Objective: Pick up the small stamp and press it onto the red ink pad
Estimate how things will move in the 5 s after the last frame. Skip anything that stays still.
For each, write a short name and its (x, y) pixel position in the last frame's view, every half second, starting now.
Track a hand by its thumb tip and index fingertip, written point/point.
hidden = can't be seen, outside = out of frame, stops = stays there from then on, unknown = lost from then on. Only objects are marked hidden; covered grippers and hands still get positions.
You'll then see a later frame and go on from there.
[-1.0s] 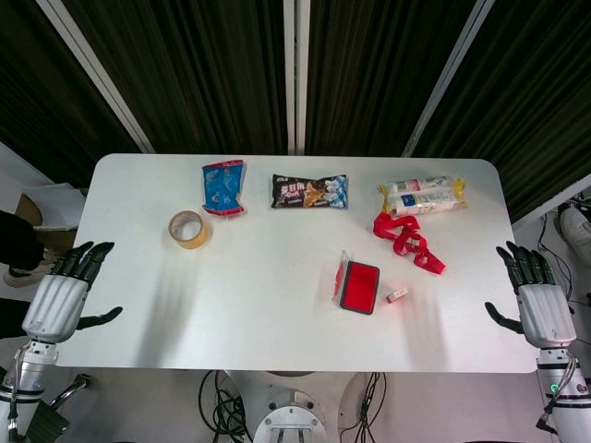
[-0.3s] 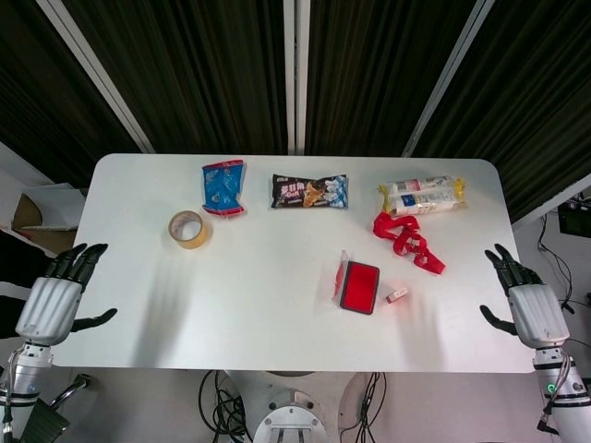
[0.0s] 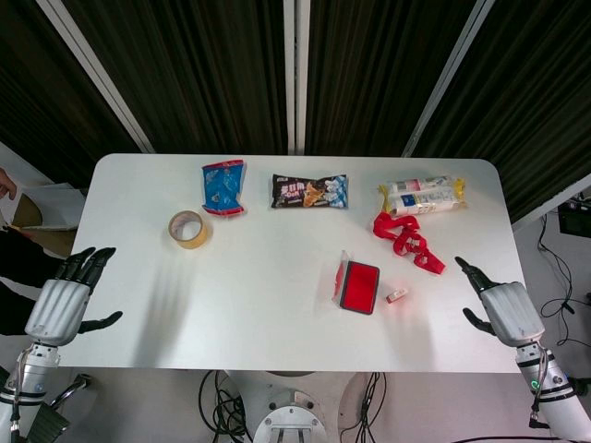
small white and red stamp: (397, 295) (397, 295) (397, 295) (397, 295) (397, 295) (397, 295) (396, 294) (389, 290) (372, 293) stops
left robot hand: (121, 314)/(115, 249) (118, 315)/(111, 250) (116, 314)/(109, 250) (115, 315)/(109, 250) (112, 316)/(107, 251) (110, 315)/(105, 251) (109, 315)/(104, 250) (105, 314)/(101, 249) stops
right robot hand: (464, 310)/(456, 258) (421, 311)/(396, 268) (411, 305)/(392, 269) (404, 303)/(389, 279) (399, 300)/(389, 282) (398, 299)/(389, 282) (397, 299)/(389, 282) (389, 295)/(381, 279) (371, 298)/(361, 283) (365, 298)/(353, 284) (369, 295)/(357, 280)
human hand: (2, 196)/(12, 198) (2, 185)/(10, 186) (28, 253)/(42, 254) (7, 200)/(20, 198) outside (17, 199)/(27, 202) (14, 234)/(30, 237) (15, 203)/(26, 207) (10, 195)/(20, 196) (11, 210)/(20, 214) (13, 206)/(22, 209)

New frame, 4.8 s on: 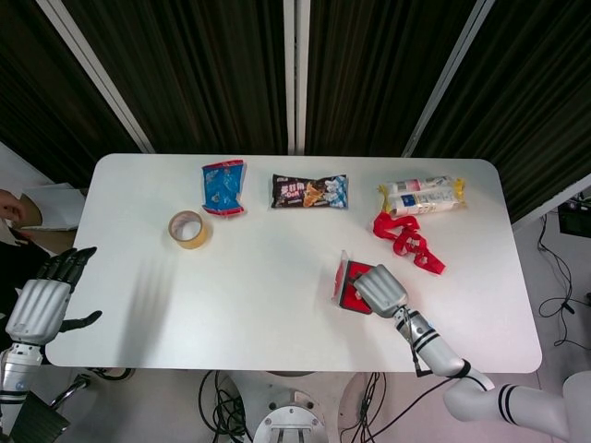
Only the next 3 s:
small white and red stamp: (364, 293) (375, 287) (390, 291) (402, 294) stops
right robot hand: (364, 297)/(352, 282) (376, 293)/(366, 276) (391, 296)/(382, 280) (403, 299)/(395, 282) (401, 299)/(392, 282) (402, 300)/(390, 279) (404, 301)/(387, 275)
human hand: (12, 217)/(21, 221) (15, 189)/(23, 190) (17, 212)/(27, 216) (18, 224)/(29, 230) (13, 203)/(22, 206) (13, 213)/(24, 215) (19, 236)/(33, 239)

